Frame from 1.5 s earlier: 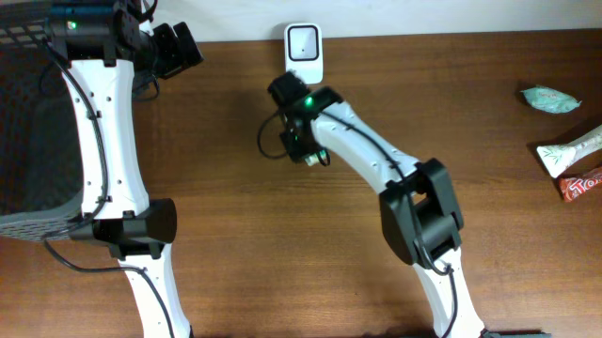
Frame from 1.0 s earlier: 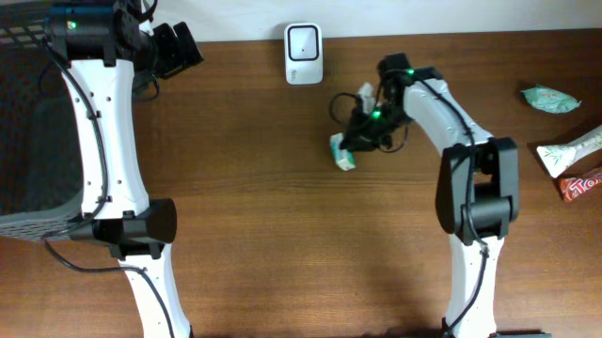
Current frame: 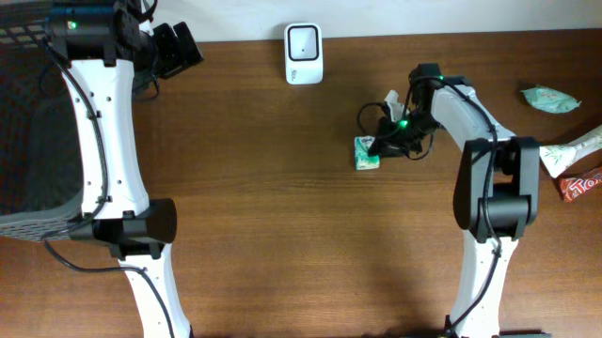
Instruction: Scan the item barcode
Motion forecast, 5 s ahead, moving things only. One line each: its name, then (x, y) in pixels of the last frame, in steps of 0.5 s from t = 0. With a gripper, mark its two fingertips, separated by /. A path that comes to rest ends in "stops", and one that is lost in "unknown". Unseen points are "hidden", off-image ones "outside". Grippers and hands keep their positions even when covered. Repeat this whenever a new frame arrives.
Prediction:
small green tissue pack: (367, 153) hidden hidden (559, 118) (560, 131) stops
right gripper: (371, 152)/(376, 141) outside outside (549, 116)/(564, 113) (544, 88)/(563, 113) (540, 174)/(571, 165) (525, 232)/(565, 207) (512, 244)/(552, 218) (481, 231)/(526, 213) (446, 213)/(498, 204) (424, 202)/(480, 198)

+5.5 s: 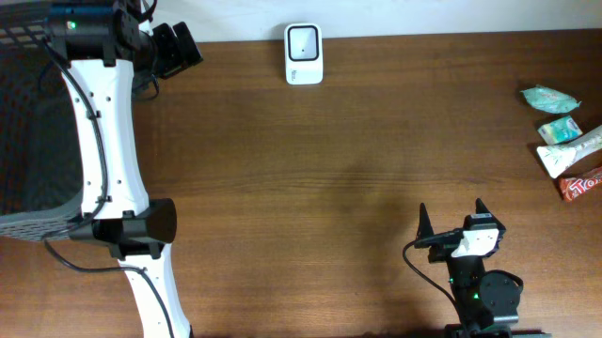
left gripper: (166, 24)/(183, 23) (166, 24)/(183, 23) (166, 24)/(183, 23) (166, 24)/(183, 23) (188, 26)/(211, 23) (132, 161)/(207, 158) (145, 204)/(205, 200) (145, 215)/(199, 209) stops

